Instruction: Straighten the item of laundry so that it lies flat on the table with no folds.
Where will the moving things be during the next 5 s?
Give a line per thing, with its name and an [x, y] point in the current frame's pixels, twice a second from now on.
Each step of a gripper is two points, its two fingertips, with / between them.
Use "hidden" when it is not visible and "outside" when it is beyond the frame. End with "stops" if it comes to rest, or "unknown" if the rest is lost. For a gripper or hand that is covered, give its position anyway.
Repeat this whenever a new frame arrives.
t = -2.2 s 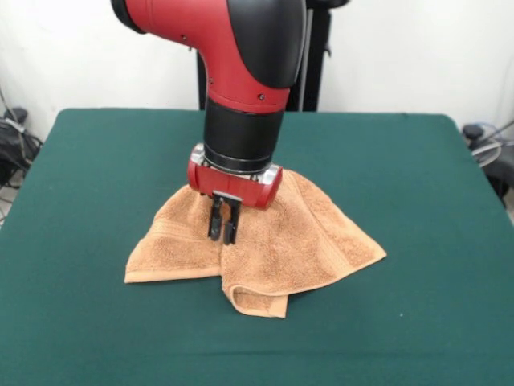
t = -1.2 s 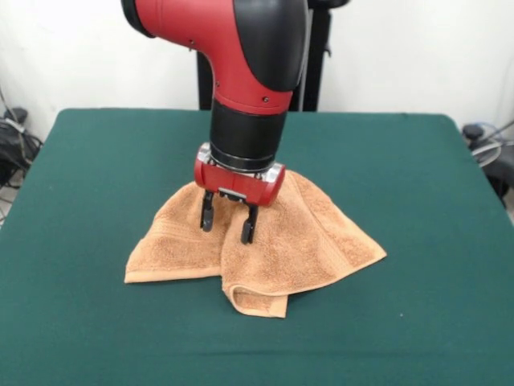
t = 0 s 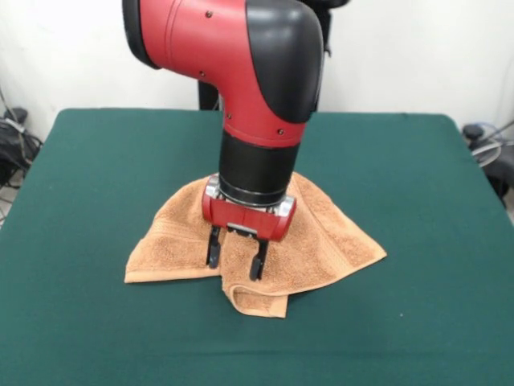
orange towel: [251, 238] [251, 238] [251, 238] [251, 238] [253, 236] [254, 235] [255, 234] [255, 234] [255, 232] [254, 229] [253, 226]
gripper: [252, 280]/[220, 271] [251, 296]/[218, 288] [251, 301]/[217, 292] [253, 302]/[220, 294] [268, 304]/[237, 296] [265, 302]/[248, 298] [256, 300]/[256, 300] [256, 299]/[256, 299] [259, 295]/[259, 295] [262, 284]/[262, 284] [266, 271]/[266, 271]

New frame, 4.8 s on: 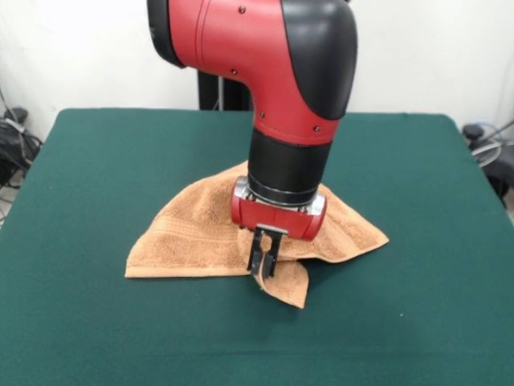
orange towel: [253, 227] [252, 223] [251, 219] [249, 216] [248, 215] [247, 214] [249, 214] [254, 213] [257, 211] [256, 209] [255, 214]
gripper: [263, 277]/[263, 277] [274, 265]/[274, 265] [297, 257]/[297, 257] [299, 241]/[299, 241] [294, 231]/[294, 231] [292, 225]/[292, 225] [306, 214]/[306, 214] [318, 194]/[318, 194] [324, 184]/[324, 184] [318, 174]/[318, 174] [323, 175]/[296, 168]

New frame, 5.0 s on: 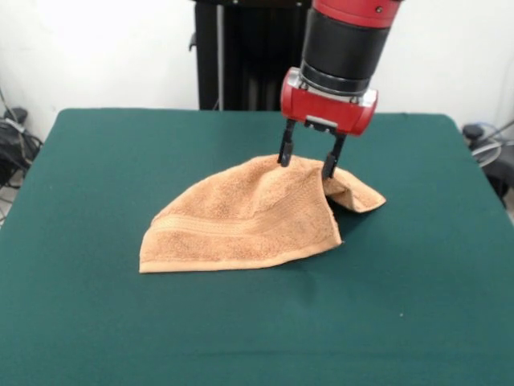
orange towel: [255, 214] [255, 214] [255, 215] [255, 216] [256, 216] [255, 216] [255, 216] [256, 215] [258, 212] [253, 210] [245, 203]
gripper: [324, 176]/[294, 168] [325, 176]/[293, 167] [311, 189]/[280, 180] [283, 228]/[256, 219] [283, 237]/[259, 229] [275, 234]/[274, 234] [275, 234]/[274, 234] [276, 232]/[276, 232] [284, 226]/[283, 226] [278, 212]/[277, 212] [263, 197]/[262, 197]

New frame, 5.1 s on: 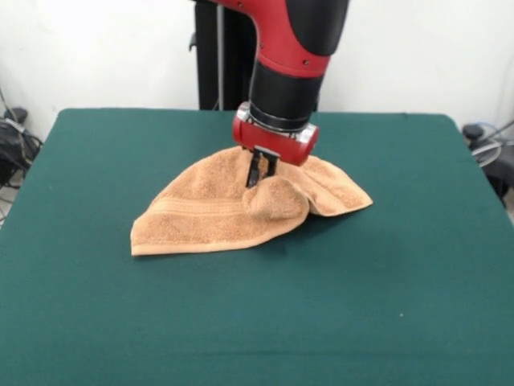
orange towel: [243, 201] [245, 198] [246, 197] [247, 194] [251, 187] [251, 189] [250, 190] [248, 190] [246, 190] [248, 192] [254, 196]
gripper: [260, 192]/[260, 192] [263, 187]/[262, 186] [265, 186]/[264, 186] [265, 176]/[265, 175] [278, 163]/[277, 162] [282, 163]/[272, 160] [289, 166]/[262, 157] [271, 171]/[245, 161] [243, 208]/[220, 197] [255, 211]/[230, 201] [298, 215]/[271, 206]

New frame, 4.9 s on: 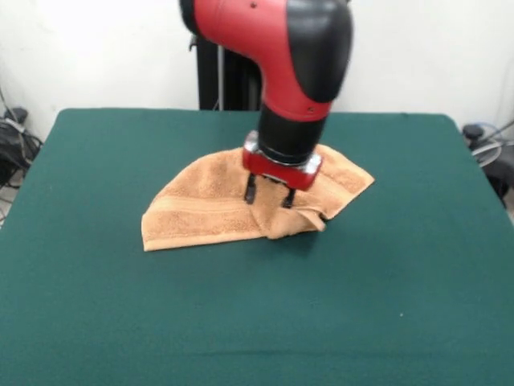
orange towel: [252, 196] [261, 197] [268, 199] stops
gripper: [281, 215]/[255, 206] [318, 209]/[291, 200] [340, 198]/[311, 190] [337, 190]/[307, 181] [317, 183]/[287, 173] [268, 211]/[242, 200] [258, 232]/[233, 221] [250, 231]/[250, 231] stops

